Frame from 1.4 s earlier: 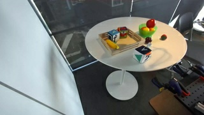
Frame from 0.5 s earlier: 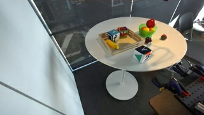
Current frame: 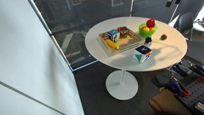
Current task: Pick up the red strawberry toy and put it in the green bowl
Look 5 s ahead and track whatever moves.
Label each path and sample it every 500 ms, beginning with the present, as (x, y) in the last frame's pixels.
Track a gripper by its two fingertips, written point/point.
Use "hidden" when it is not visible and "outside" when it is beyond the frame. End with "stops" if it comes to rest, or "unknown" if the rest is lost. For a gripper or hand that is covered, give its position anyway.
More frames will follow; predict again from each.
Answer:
gripper: (177, 4)/(168, 7) (177, 13)/(169, 15) (177, 14)/(169, 17) (178, 16)/(169, 18) (179, 20)/(170, 22) (176, 25)/(169, 27) (170, 28)/(165, 32) (168, 32)/(164, 36) (167, 33)/(163, 37) (165, 35)/(162, 38) (165, 34)/(162, 36)

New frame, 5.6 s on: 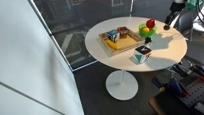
red strawberry toy: (167, 27) (162, 21) (155, 19) (150, 22) (146, 24) (144, 26) stops
gripper: (168, 26)/(165, 28) (163, 19)/(160, 21) (156, 18)/(153, 20) (151, 21)/(149, 23) (148, 23)/(145, 25) (148, 21)/(143, 24) (150, 21)/(144, 23) (153, 18)/(147, 19) (159, 18)/(153, 19) (164, 21)/(158, 24) (163, 26)/(156, 28)

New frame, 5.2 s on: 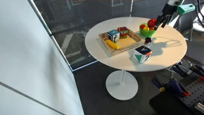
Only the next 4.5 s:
gripper: (162, 28)/(155, 30) (160, 31)/(153, 34) (158, 34)/(151, 37) (158, 35)/(151, 37) (158, 35)/(151, 37) (158, 36)/(151, 39) (163, 30)/(156, 33) (171, 23)/(164, 27) (177, 17)/(170, 20) (182, 12)/(174, 15)

